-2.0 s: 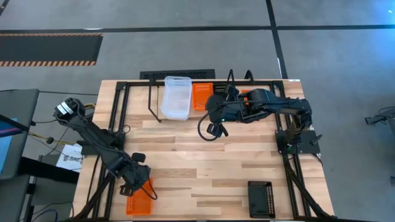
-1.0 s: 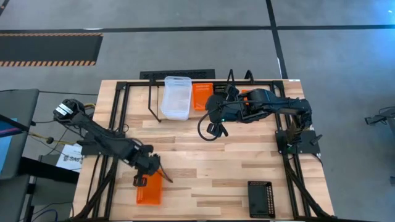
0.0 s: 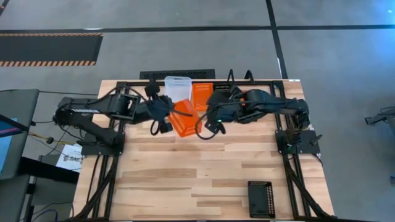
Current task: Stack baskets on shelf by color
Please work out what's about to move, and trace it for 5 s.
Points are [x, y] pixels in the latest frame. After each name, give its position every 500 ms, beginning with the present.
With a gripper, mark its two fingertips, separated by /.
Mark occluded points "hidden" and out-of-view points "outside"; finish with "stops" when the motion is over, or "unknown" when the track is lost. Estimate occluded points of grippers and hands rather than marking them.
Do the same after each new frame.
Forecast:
orange plastic basket: [185, 117] [182, 106] [181, 97] [182, 99] [182, 102] [185, 96] [194, 85] [201, 87] [200, 91] [200, 95] [200, 98]
robot's left gripper: [174, 105]/[174, 105] [170, 90]/[170, 90] [170, 84]/[170, 84] [170, 84]/[170, 84] [170, 75]/[172, 81] [142, 94]/[143, 99] [149, 128]/[149, 128] [149, 126]/[149, 126] [143, 121]/[143, 121] stops
robot's right gripper: [213, 105]/[214, 105] [194, 96]/[194, 95] [187, 98]/[191, 92] [188, 95]/[190, 93] [190, 95]/[190, 95] [193, 88]/[193, 88] [200, 78]/[200, 77] [214, 84]/[214, 84] [208, 91]/[208, 91] [208, 95]/[208, 95] [207, 97]/[209, 97]

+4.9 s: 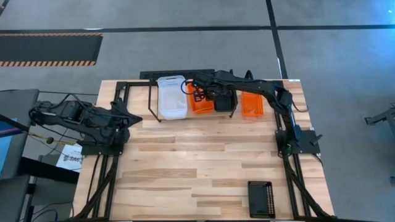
orange plastic basket: [252, 103] [252, 103] [252, 103] [252, 103] [252, 103] [252, 103] [252, 103] [251, 101] [251, 99] [251, 97] [229, 96]
robot's right gripper: [208, 98]/[209, 98] [204, 94]/[209, 93] [217, 83]/[222, 81] [235, 80]/[240, 79] [257, 111]/[262, 111] [259, 110]/[264, 111] [256, 108]/[264, 110] [256, 114]/[264, 116] [259, 119]/[259, 119] [262, 111]/[262, 111] [221, 93]/[221, 93]

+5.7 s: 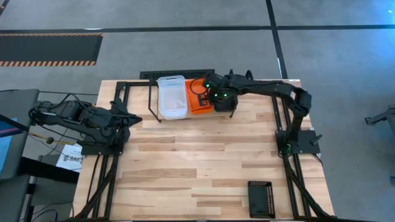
robot's left gripper: [142, 120]/[142, 120] [142, 120]/[142, 120] [142, 120]/[142, 120] [142, 120]/[142, 120] [142, 123]/[142, 123] [143, 123]/[143, 123] [147, 126]/[147, 126] [155, 131]/[155, 131] stops
robot's right gripper: [209, 103]/[209, 102] [206, 104]/[208, 104] [201, 102]/[208, 101] [214, 132]/[221, 129] [236, 181]/[245, 180] [263, 211]/[272, 211] [270, 208]/[278, 207] [262, 209]/[269, 208] [258, 195]/[265, 195] [265, 182]/[273, 182] [266, 183]/[274, 183]

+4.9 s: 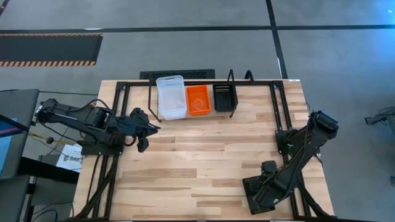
black plastic basket: [259, 194] [255, 196] [251, 199] [248, 200] [248, 201] [248, 201] [244, 198] [229, 181] [217, 142] [215, 103] [218, 91]
robot's right gripper: [267, 183]/[275, 182] [267, 182]/[274, 181] [263, 188]/[270, 187] [264, 188]/[271, 187] [255, 192]/[262, 190] [250, 197]/[256, 196] [251, 195]/[252, 195] [236, 177]/[236, 177] [228, 138]/[228, 138] [223, 91]/[223, 91] [222, 86]/[223, 86]

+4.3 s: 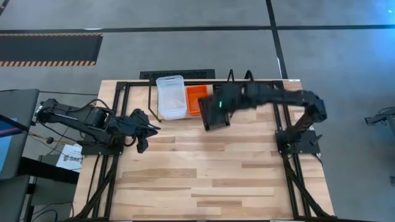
black plastic basket: [214, 112] [216, 89] [222, 94] [219, 96] stops
robot's left gripper: [157, 133]/[157, 133] [157, 133]/[157, 133] [157, 133]/[157, 133] [156, 133]/[156, 133] [156, 133]/[156, 133] [156, 133]/[156, 133] [153, 134]/[153, 134] [153, 130]/[153, 130] [153, 122]/[153, 122] [147, 124]/[147, 124] [149, 126]/[149, 126]
robot's right gripper: [222, 108]/[222, 108] [221, 84]/[221, 84] [226, 88]/[227, 88] [224, 90]/[224, 90] [221, 94]/[224, 93] [215, 84]/[223, 82] [210, 98]/[210, 98] [204, 122]/[205, 122] [208, 129]/[208, 129] [224, 123]/[224, 123] [229, 122]/[229, 122]

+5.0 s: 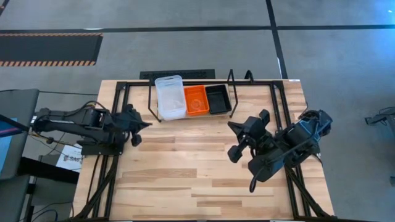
robot's left gripper: [149, 126]/[149, 126] [151, 119]/[151, 119] [156, 111]/[156, 111] [153, 108]/[153, 108] [146, 120]/[146, 120] [152, 115]/[152, 115] [152, 106]/[152, 106] [152, 106]/[152, 106] [143, 115]/[143, 115] stops
robot's right gripper: [229, 122]/[229, 122] [228, 125]/[228, 125] [229, 128]/[229, 128] [229, 128]/[229, 128] [229, 127]/[229, 127] [229, 128]/[229, 128] [228, 129]/[228, 128] [227, 132]/[227, 132] [217, 136]/[217, 136] [209, 131]/[209, 131] [209, 121]/[209, 121]

